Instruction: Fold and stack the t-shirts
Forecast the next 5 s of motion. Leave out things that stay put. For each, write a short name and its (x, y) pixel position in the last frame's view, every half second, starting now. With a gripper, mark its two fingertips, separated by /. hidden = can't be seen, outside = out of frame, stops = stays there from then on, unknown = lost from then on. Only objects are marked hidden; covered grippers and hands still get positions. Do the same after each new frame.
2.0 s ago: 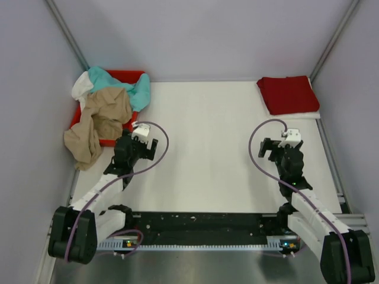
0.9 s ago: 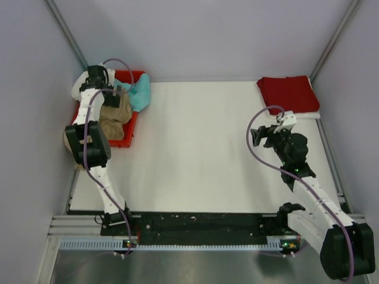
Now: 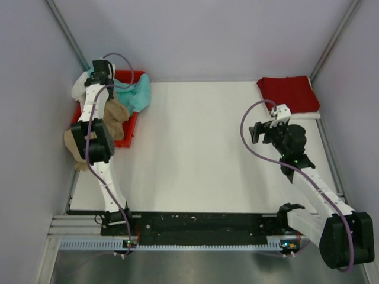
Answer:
tan t-shirt: (96, 127) (102, 129) (109, 134) (111, 134) (118, 136) (120, 136) (120, 136) (120, 135) (159, 140) (172, 152) (173, 159)
turquoise t-shirt: (122, 91) (126, 96) (130, 103) (125, 101) (124, 99) (123, 98) (121, 98) (120, 99) (119, 99) (124, 103) (128, 105)
robot's left gripper: (103, 99)/(103, 99) (94, 80)/(94, 80) (102, 90)/(102, 90) (86, 88)/(86, 89) (108, 117)/(116, 122) (119, 120)/(131, 128) (129, 119)/(136, 122) (128, 113)/(128, 113) (190, 99)/(190, 99) (237, 157)/(236, 177) (154, 102)/(170, 116)
robot's right gripper: (250, 127)/(269, 121) (248, 126)/(266, 120) (247, 126)/(264, 118) (246, 127)/(264, 120) (246, 127)/(263, 120) (245, 127)/(262, 120) (244, 129)/(261, 121) (244, 129)/(261, 121) (246, 125)/(264, 120) (264, 121)/(281, 123) (229, 142)/(244, 138)

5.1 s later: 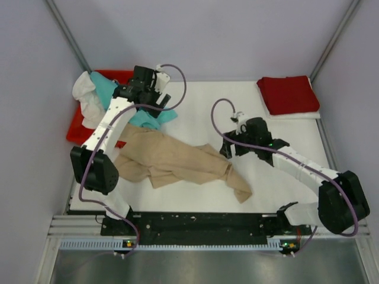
tan t-shirt: (173, 161) (174, 161) (182, 159) (196, 157) (199, 157) (199, 157) (198, 157) (204, 142) (223, 102) (224, 92) (222, 81)
turquoise t-shirt: (130, 106) (130, 106) (126, 106) (119, 107) (115, 109) stops
robot's left gripper: (140, 101)/(157, 113) (136, 114)/(144, 119) (127, 114)/(127, 114) (79, 97)/(83, 98) (125, 106)/(137, 115) (190, 171)/(190, 186) (191, 183)/(192, 194) (179, 159)/(179, 159) (122, 79)/(122, 79) (105, 90)/(105, 90) (128, 56)/(128, 56)
robot's right gripper: (220, 152)/(235, 146) (208, 170)/(219, 158) (227, 157)/(228, 157) (233, 151)/(236, 150) (245, 142)/(261, 141) (254, 168)/(273, 175) (261, 175)/(264, 176) (267, 128)/(268, 129) (309, 80)/(310, 80) (320, 88)/(321, 88) (277, 40)/(278, 40)

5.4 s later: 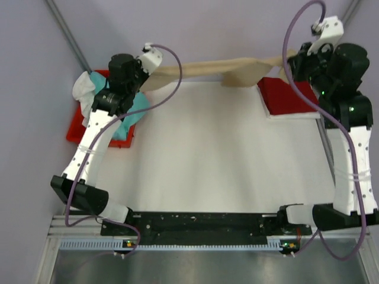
tan t-shirt: (220, 71) (220, 114) (217, 133) (216, 135) (216, 135) (216, 135) (211, 141) (207, 147) (205, 150) (206, 149) (212, 145)
robot's left gripper: (134, 71)/(134, 71) (149, 153)/(150, 163) (161, 129)/(164, 137) (162, 134)/(164, 142) (162, 133)/(165, 141) (161, 140)/(161, 140) (142, 144)/(142, 144) (127, 181)/(127, 181) (127, 180)/(127, 180) (128, 179)/(128, 179) (136, 179)/(136, 179)
robot's right gripper: (288, 59)/(289, 59) (244, 183)/(245, 182) (255, 189)/(255, 188) (265, 190)/(265, 190) (266, 191)/(266, 190) (267, 191)/(267, 190) (269, 179)/(269, 178) (243, 198)/(242, 190) (251, 154)/(270, 154) (269, 164)/(270, 165) (270, 138)/(279, 143)

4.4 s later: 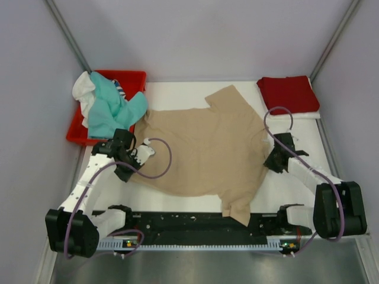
tan t-shirt: (205, 150) (212, 145) (212, 146) (212, 146) (212, 146) (211, 143) (213, 145) (215, 151) stops
robot's left gripper: (128, 180)/(128, 180) (135, 179)/(135, 179) (137, 178)/(137, 178) (138, 177)/(138, 177) (137, 174)/(137, 174) (136, 177)/(136, 177) (135, 180)/(135, 180) (134, 179)/(134, 179) (138, 173)/(138, 173) (136, 175)/(136, 175) (128, 170)/(132, 173)
robot's right gripper: (267, 165)/(270, 167) (270, 139)/(278, 144) (267, 164)/(277, 173) (263, 194)/(271, 205) (261, 205)/(263, 208) (271, 175)/(272, 176) (295, 169)/(295, 169) (273, 160)/(274, 160) (267, 146)/(267, 146) (266, 141)/(266, 141) (259, 136)/(265, 136)

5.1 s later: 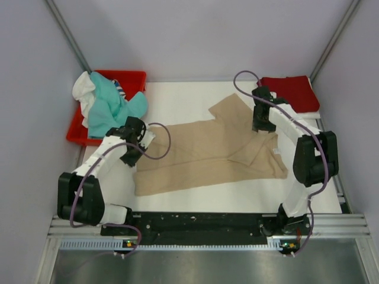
robot's left gripper: (127, 163)/(131, 166) (140, 180)/(141, 182) (136, 186)/(138, 188) (136, 186)/(137, 188) (135, 186)/(136, 187) (142, 174)/(143, 177) (141, 178)/(143, 180) (141, 180)/(143, 182) (140, 181)/(142, 184) (139, 181)/(141, 183) (160, 157)/(162, 160)
robot's right gripper: (259, 131)/(269, 131) (257, 163)/(258, 164) (252, 164)/(252, 165) (248, 158)/(249, 158) (235, 137)/(236, 137) (241, 141)/(246, 141) (239, 146)/(240, 145) (235, 140)/(235, 140) (224, 136)/(224, 136) (221, 138)/(223, 138) (263, 157)/(264, 157)

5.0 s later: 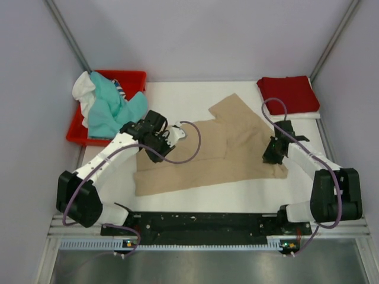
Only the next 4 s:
tan t-shirt: (215, 150) (215, 150) (216, 151) (219, 152) (228, 156) (233, 158) (233, 158) (230, 160) (226, 163)
robot's left gripper: (160, 158)/(162, 161) (146, 186)/(148, 192) (133, 188)/(135, 194) (133, 192)/(133, 192) (131, 196)/(131, 196) (139, 189)/(140, 194) (156, 191)/(157, 198) (155, 193)/(155, 193) (150, 195)/(149, 203)
robot's right gripper: (265, 161)/(265, 161) (279, 168)/(284, 174) (282, 173)/(287, 181) (291, 181)/(291, 182) (301, 190)/(301, 191) (304, 187)/(308, 201) (301, 152)/(310, 166) (293, 145)/(303, 156) (278, 117)/(294, 125)

